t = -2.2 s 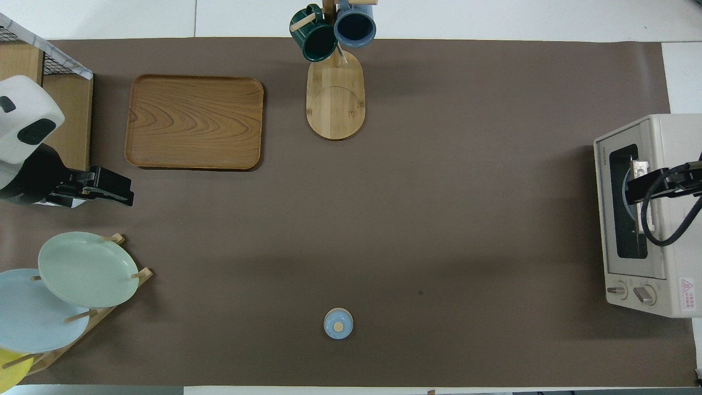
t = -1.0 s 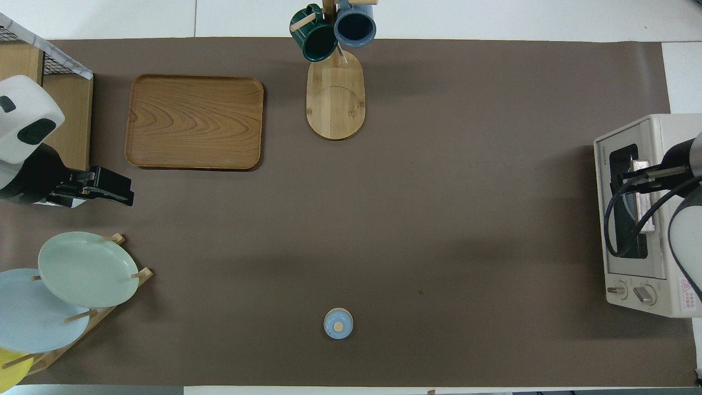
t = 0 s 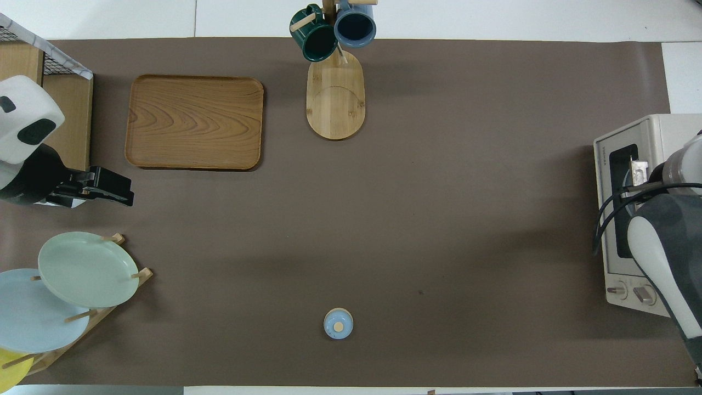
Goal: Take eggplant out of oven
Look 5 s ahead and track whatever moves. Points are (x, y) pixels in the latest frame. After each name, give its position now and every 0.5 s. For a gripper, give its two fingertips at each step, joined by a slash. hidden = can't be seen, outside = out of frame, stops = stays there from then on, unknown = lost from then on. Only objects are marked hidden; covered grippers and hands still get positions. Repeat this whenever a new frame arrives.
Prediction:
toaster oven door: (630, 200) (621, 200) (582, 204) (568, 206) stops
light blue plate: hidden hidden hidden (630, 195) (630, 195) (611, 190) (611, 190) (611, 190) (611, 190) hidden hidden
robot's right gripper: (638, 196)/(638, 196) (605, 196)/(605, 196) (544, 194)/(544, 194) (523, 195)/(523, 195) (523, 190)/(520, 190) (581, 202)/(554, 202) (582, 204)/(558, 207) (582, 200)/(561, 204) (579, 203)/(570, 205) (573, 202)/(572, 203) (501, 187)/(500, 188)

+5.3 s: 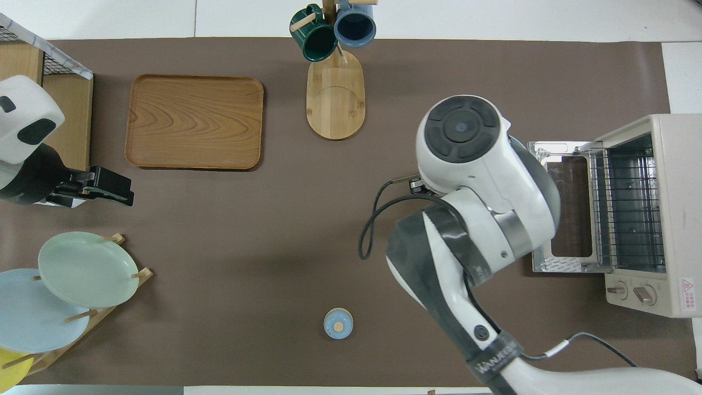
toaster oven door: (568, 206) (568, 206) (568, 206) (568, 206) (568, 206) (568, 206) (568, 206) (573, 206) (601, 202) (620, 200) (625, 200)
light blue plate: hidden (376, 190) (344, 206) stops
dark purple eggplant: hidden (395, 192) (361, 207) (351, 205) (341, 203) (341, 203) (341, 203) (341, 203) (341, 203) (341, 203) (333, 196)
robot's left gripper: (126, 197)/(69, 199) (126, 197)/(69, 199) (127, 197)/(69, 199) (122, 196)/(64, 199) (137, 186)/(81, 189) (269, 189)/(221, 190) (343, 191)/(302, 192) (358, 196)/(320, 196) (362, 200)/(325, 200) (358, 202)/(327, 202) (347, 199)/(335, 199)
robot's right gripper: (443, 187)/(442, 187) (337, 191)/(336, 191) (304, 207)/(303, 207) (334, 192)/(319, 192) (457, 181)/(456, 181) (501, 204)/(499, 204) (523, 208)/(521, 208) (530, 206)/(527, 207) (597, 200)/(594, 201) (630, 204)/(622, 206) (631, 206)/(619, 209)

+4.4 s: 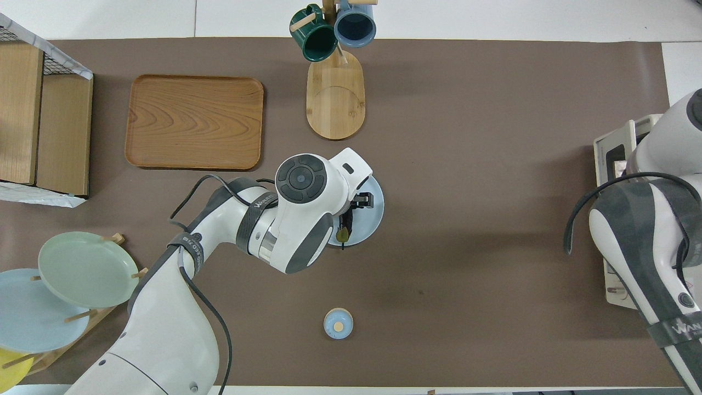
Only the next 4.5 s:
dark purple eggplant: (341, 203) (341, 203) (309, 175) (193, 126) (188, 120) (194, 120) stops
robot's left gripper: (359, 202)/(324, 201) (349, 202)/(336, 202) (304, 161)/(290, 162) (200, 125)/(186, 126) (196, 117)/(184, 118) (203, 115)/(182, 116) (193, 105)/(152, 107) (133, 125)/(80, 130) (103, 180)/(43, 185) (109, 186)/(51, 192)
robot's right gripper: (627, 202)/(621, 203) (631, 205)/(620, 208) (628, 205)/(609, 209) (652, 200)/(601, 207) (661, 189)/(606, 196) (664, 187)/(609, 193) (667, 185)/(611, 191) stops

